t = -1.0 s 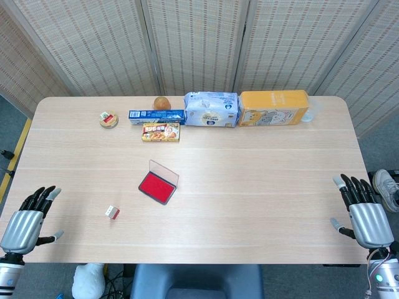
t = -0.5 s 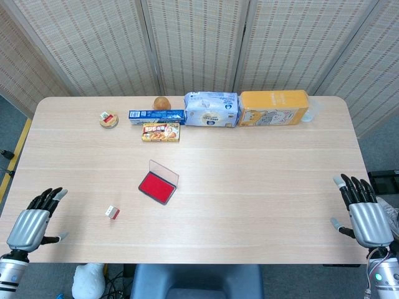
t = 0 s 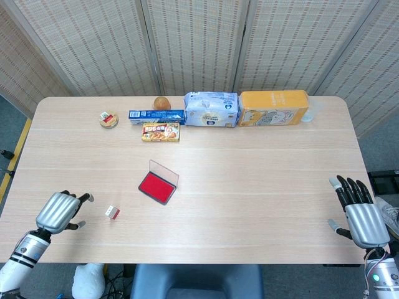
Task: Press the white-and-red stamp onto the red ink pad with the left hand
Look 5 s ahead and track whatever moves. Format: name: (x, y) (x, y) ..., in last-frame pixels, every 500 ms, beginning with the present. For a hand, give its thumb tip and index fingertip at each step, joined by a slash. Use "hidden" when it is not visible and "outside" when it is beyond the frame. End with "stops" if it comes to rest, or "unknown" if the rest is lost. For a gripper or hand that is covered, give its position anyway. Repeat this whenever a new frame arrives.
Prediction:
white-and-red stamp: (112, 212) (112, 212) (112, 212) (112, 212) (112, 213) (112, 214) (114, 213) (124, 199) (136, 190) (144, 186) (149, 185)
left robot hand: (84, 222)/(92, 200) (104, 225)/(116, 204) (111, 221)/(121, 205) (108, 219)/(116, 204) (107, 219)/(114, 206) (107, 218)/(113, 207) (108, 217)/(115, 206) (120, 205)/(124, 192) (131, 196)/(136, 183) (141, 192)/(145, 179) (147, 191)/(152, 179)
right robot hand: (329, 221)/(331, 179) (329, 221)/(331, 179) (330, 221)/(332, 179) (330, 221)/(333, 180) (330, 222)/(333, 180) (331, 222)/(333, 180) (331, 221)/(333, 179) (333, 221)/(336, 179) (336, 222)/(340, 179) (338, 222)/(344, 179) (340, 222)/(346, 179)

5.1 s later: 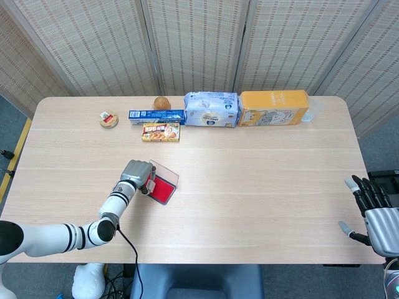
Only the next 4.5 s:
white-and-red stamp: (150, 184) (150, 185) (147, 188) (140, 194) (132, 201) (129, 207) stops
left robot hand: (148, 191)/(153, 179) (150, 193)/(155, 181) (147, 197)/(152, 183) (138, 201)/(143, 188) (129, 207)/(134, 194) (126, 213)/(130, 200) (126, 216)/(132, 202) (125, 216)/(131, 198) (113, 217)/(121, 182) (71, 226)/(73, 183)
right robot hand: (340, 222)/(346, 179) (340, 222)/(347, 180) (340, 222)/(346, 179) (338, 221)/(343, 179) (335, 221)/(340, 179) (334, 221)/(337, 179) (334, 221)/(337, 179) (334, 221)/(338, 179) (335, 221)/(339, 179) (333, 221)/(336, 179)

